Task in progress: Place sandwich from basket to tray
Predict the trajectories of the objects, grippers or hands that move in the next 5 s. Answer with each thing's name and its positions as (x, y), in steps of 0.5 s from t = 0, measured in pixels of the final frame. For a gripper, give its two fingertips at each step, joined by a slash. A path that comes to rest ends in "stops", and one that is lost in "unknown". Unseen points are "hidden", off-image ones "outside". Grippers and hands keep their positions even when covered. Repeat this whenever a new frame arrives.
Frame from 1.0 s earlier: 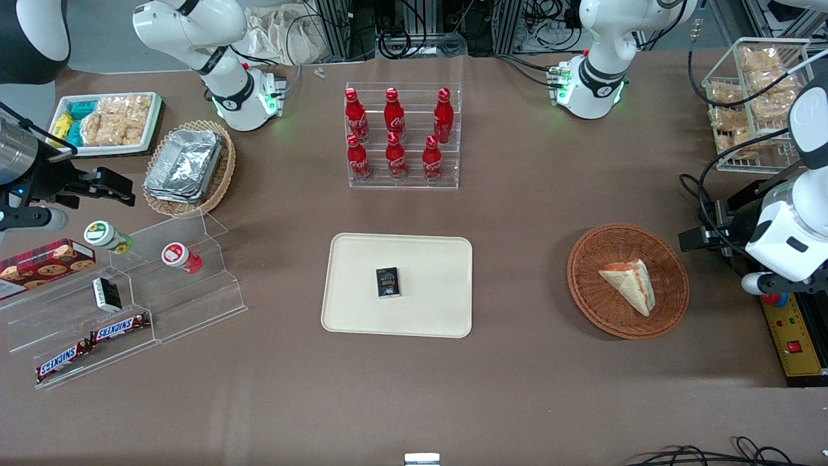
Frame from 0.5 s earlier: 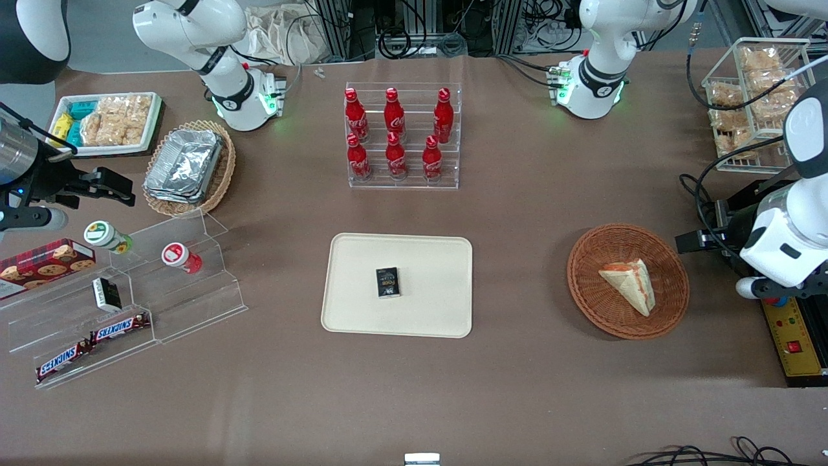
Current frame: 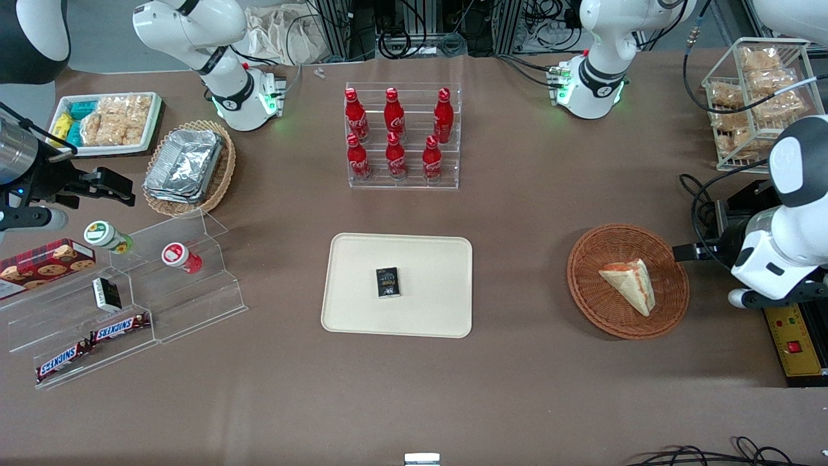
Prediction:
triangular sandwich: (630, 283) (630, 283) (630, 283) (630, 283) (630, 283) (641, 275) (634, 252) (586, 252) (525, 263) (464, 273) (451, 276)
gripper: (676, 259)/(720, 253) (659, 273)/(695, 260) (640, 284)/(667, 264) (632, 291)/(655, 269) (627, 292)/(647, 271) (640, 281)/(648, 274) (644, 250)/(652, 245) (545, 231)/(557, 229) (468, 248)/(478, 248) (444, 269)/(455, 270) (445, 272)/(460, 273)

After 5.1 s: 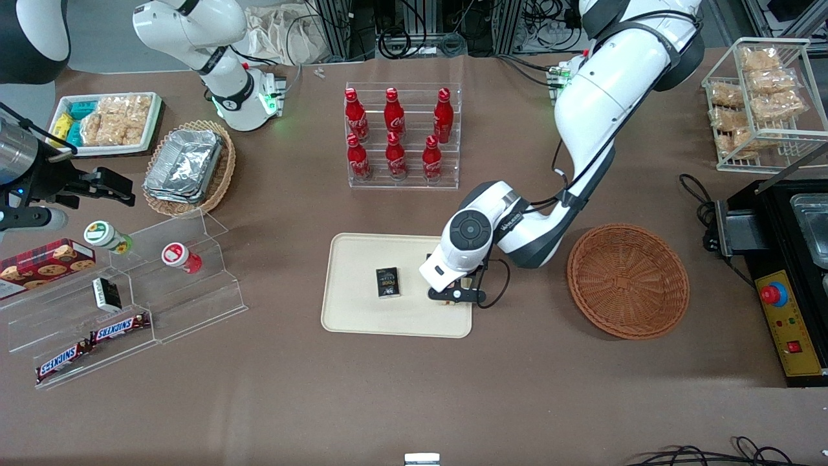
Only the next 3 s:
gripper: (442, 272)/(463, 274) (459, 266)/(497, 265) (550, 248)/(595, 250) (632, 235)/(682, 235) (677, 229)/(726, 224) (694, 230)/(745, 227) (688, 232)/(738, 227)

